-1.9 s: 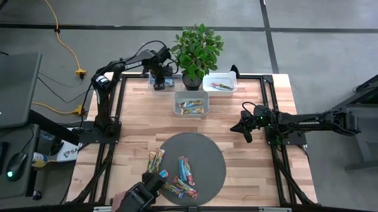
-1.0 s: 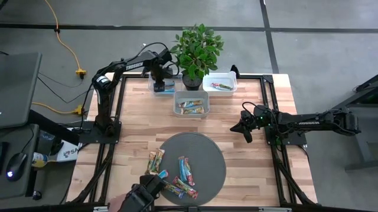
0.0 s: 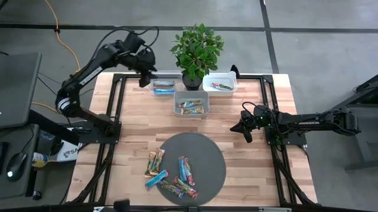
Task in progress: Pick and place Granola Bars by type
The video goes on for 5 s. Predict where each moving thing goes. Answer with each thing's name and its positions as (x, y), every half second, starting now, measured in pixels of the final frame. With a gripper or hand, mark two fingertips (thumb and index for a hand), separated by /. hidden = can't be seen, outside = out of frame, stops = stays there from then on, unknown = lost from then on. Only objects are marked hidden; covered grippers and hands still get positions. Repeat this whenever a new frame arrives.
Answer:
robot's left gripper: (157, 71)/(157, 78) (148, 93)/(143, 98) (143, 117)/(137, 123) (144, 144)/(138, 152) (153, 164)/(148, 173) (167, 181)/(164, 189) (169, 184)/(165, 193) (171, 180)/(167, 191) stops

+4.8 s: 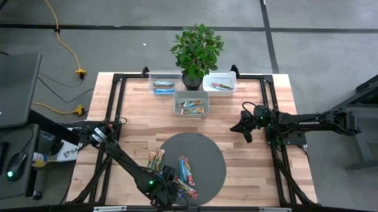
dark blue granola bar: (171, 188) (171, 188) (171, 188) (172, 190) (182, 195) (194, 202) (202, 179) (209, 149) (216, 120) (167, 43) (142, 16)
robot's left gripper: (172, 181)/(168, 191) (170, 181)/(166, 191) (168, 184)/(166, 189) (168, 188)/(167, 190) (173, 194)/(172, 196) (187, 199)/(186, 202) (211, 191)/(210, 195) (223, 166)/(223, 170) (212, 118)/(214, 122) (159, 42)/(162, 44) (127, 14)/(130, 16)

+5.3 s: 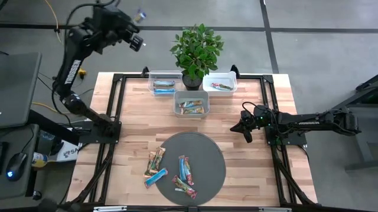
dark blue granola bar: (137, 18) (145, 58) (159, 75) (164, 84) stops
human hand: outside outside (131, 204)/(131, 195) (133, 203)/(132, 194) (135, 202)/(133, 193) (131, 205)/(127, 191) (118, 209)/(113, 199) outside outside outside outside
robot's left gripper: (130, 27)/(132, 29) (140, 59)/(141, 60) (152, 77)/(153, 79) (161, 80)/(161, 82) (159, 81)/(160, 85) (157, 73)/(158, 79) (153, 63)/(155, 69) (151, 72)/(154, 78) (137, 88)/(141, 90) (115, 103)/(120, 103) (116, 112)/(121, 112)

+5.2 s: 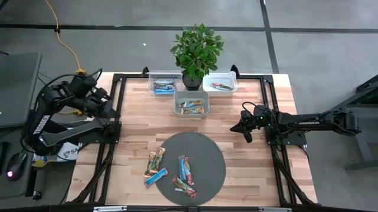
robot's left gripper: (117, 116)/(121, 116) (124, 114)/(127, 113) (131, 112)/(133, 111) (145, 123)/(149, 125) (146, 137)/(152, 140) (147, 153)/(153, 155) (147, 158)/(154, 159) (148, 158)/(154, 160) (149, 160)/(156, 161) (151, 161)/(155, 162) (149, 160)/(151, 161)

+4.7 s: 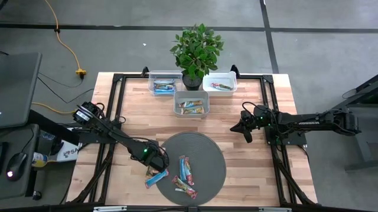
gold granola bar: (152, 164) (147, 161) (152, 158) (162, 153) (172, 147) (180, 138) (178, 113) (178, 100) (180, 102) (186, 109) hidden
robot's left gripper: (151, 161)/(154, 162) (146, 157)/(149, 158) (156, 154)/(157, 155) (178, 160)/(178, 162) (191, 158)/(190, 161) (181, 130)/(180, 133) (180, 104)/(179, 106) (179, 89)/(178, 92) (186, 97)/(185, 100) (191, 101)/(190, 104) (193, 100)/(192, 102)

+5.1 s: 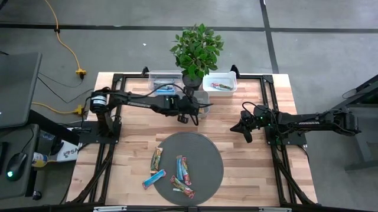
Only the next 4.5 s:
robot's left gripper: (194, 101)/(193, 103) (198, 98)/(198, 100) (193, 100)/(193, 102) (194, 103)/(194, 106) (196, 98)/(195, 103) (194, 116)/(194, 120) (176, 145)/(173, 148) (162, 165)/(159, 170) (151, 168)/(151, 174) (140, 173)/(145, 175)

